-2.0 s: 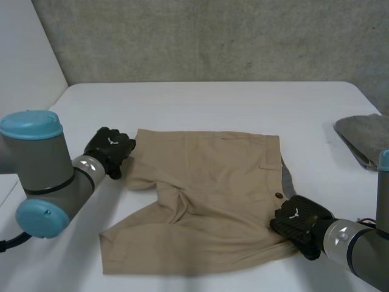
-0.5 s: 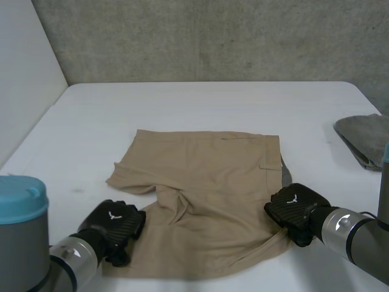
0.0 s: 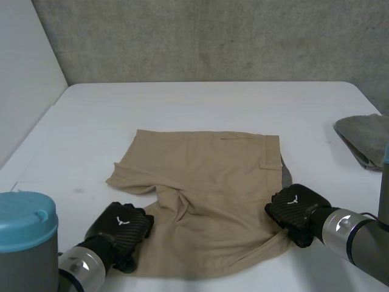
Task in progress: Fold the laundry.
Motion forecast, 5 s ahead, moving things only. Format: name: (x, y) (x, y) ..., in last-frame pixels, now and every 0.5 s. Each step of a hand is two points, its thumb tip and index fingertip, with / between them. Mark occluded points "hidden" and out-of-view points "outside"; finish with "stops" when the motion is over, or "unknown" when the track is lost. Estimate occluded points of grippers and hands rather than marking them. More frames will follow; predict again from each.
tan shorts: (198, 204) (198, 203) (208, 211) (214, 193) (215, 174) (213, 170) (219, 171) (229, 171) (229, 178) (222, 192) (222, 194)
left robot hand: (134, 255)/(151, 224) (137, 251)/(150, 230) (107, 273)/(121, 246) (127, 200)/(137, 178) (150, 142)/(160, 113) (144, 161)/(159, 112) (139, 182)/(155, 126) (138, 182)/(154, 124) (158, 173)/(176, 114) (196, 186)/(212, 133) (205, 199)/(226, 144)
right robot hand: (287, 231)/(269, 211) (287, 231)/(269, 211) (313, 246)/(291, 225) (298, 191)/(282, 173) (281, 143)/(268, 118) (291, 180)/(272, 138) (305, 193)/(292, 162) (260, 186)/(247, 165) (230, 180)/(211, 145) (259, 185)/(238, 132) (270, 205)/(253, 158)

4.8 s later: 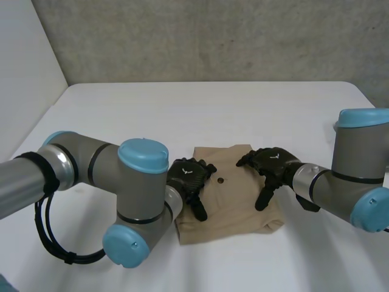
tan shorts: (222, 194) (221, 194) (220, 193) (218, 190) (219, 190) (221, 184) (222, 178) (222, 176) (222, 175) (222, 174) (241, 169)
left robot hand: (202, 218)/(215, 170) (208, 171)/(242, 105) (210, 168)/(252, 99) (205, 173)/(244, 106) (197, 172)/(234, 105) (194, 173)/(231, 108) (192, 175)/(227, 110) stops
right robot hand: (260, 207)/(238, 164) (286, 201)/(274, 149) (277, 232)/(265, 179) (265, 215)/(258, 167) (244, 234)/(219, 184) (244, 216)/(224, 174) (245, 198)/(228, 164) (246, 192)/(230, 162) (247, 190)/(231, 162) (249, 188)/(232, 162) (266, 183)/(250, 158)

